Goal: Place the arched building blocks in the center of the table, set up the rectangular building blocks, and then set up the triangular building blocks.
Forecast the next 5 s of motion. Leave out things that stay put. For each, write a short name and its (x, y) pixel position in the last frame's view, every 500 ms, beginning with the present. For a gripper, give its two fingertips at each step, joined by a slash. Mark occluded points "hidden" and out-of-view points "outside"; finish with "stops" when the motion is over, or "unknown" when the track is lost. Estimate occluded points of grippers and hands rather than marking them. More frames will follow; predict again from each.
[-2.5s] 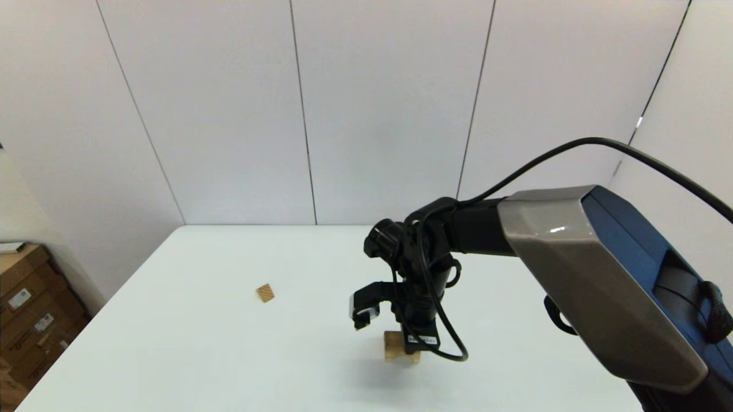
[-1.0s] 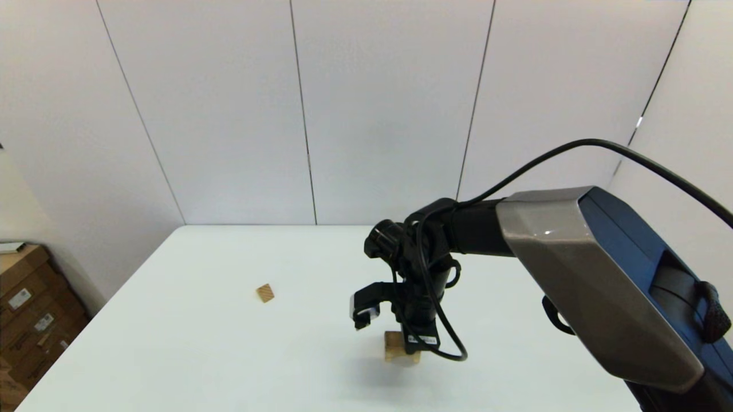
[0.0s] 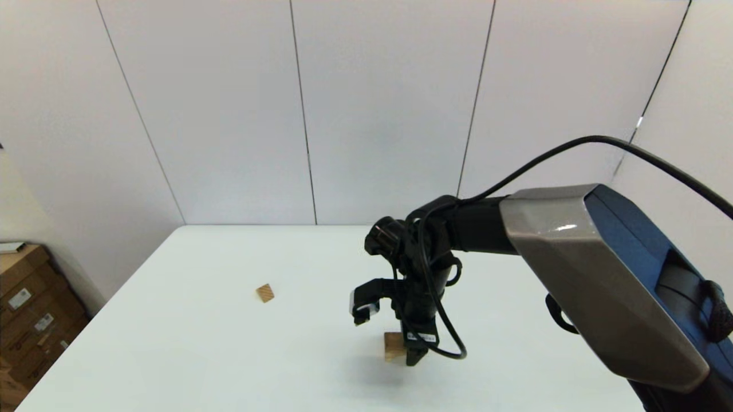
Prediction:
robot's right gripper: (410, 359)/(406, 320) (435, 322)/(432, 270) (598, 347)/(580, 258) outside outside outside outside outside outside outside outside

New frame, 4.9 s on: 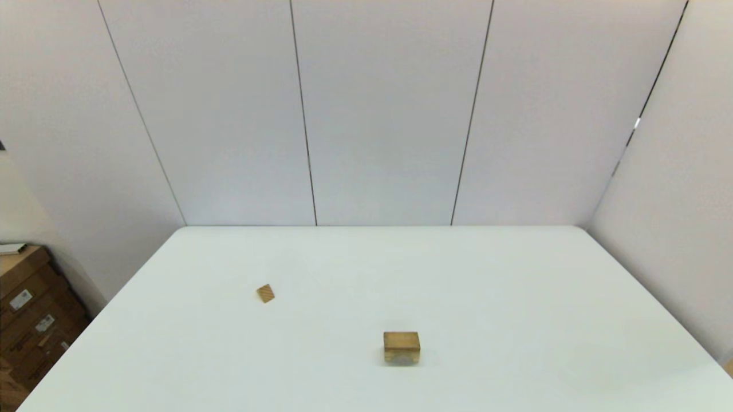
robot's left gripper: outside outside outside outside outside outside outside outside outside/(56, 383) (95, 259)/(160, 268) (163, 259)/(214, 255)

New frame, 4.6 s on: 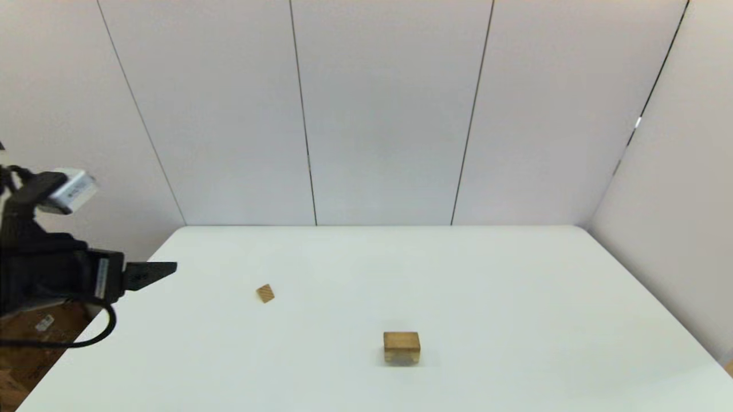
robot's left gripper: (115, 257)/(175, 263) (170, 261)/(220, 255) (201, 273)/(247, 262) (208, 273)/(253, 267) (207, 264)/(236, 289) (229, 251)/(223, 292) (256, 268)/(227, 306) (260, 276)/(230, 313) (266, 279)/(238, 315) (273, 272)/(248, 308) (273, 273)/(248, 309)

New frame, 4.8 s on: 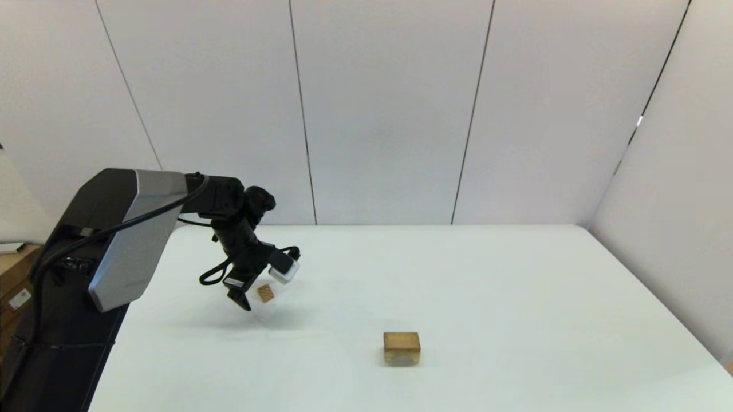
triangular wooden block: (265, 293) (264, 294) (264, 295) (263, 295) (261, 293) (259, 290) (263, 289) (305, 299) (345, 320) (376, 337) (392, 338)
robot's left gripper: (274, 271)/(249, 307) (272, 277)/(248, 313) (270, 281)/(247, 317) (264, 287)/(248, 311) (259, 295)/(254, 302) (254, 290)/(250, 298) (266, 284)/(262, 292) (307, 293)/(305, 302) (348, 314)/(348, 325) (382, 332)/(383, 343) (392, 326)/(394, 337)

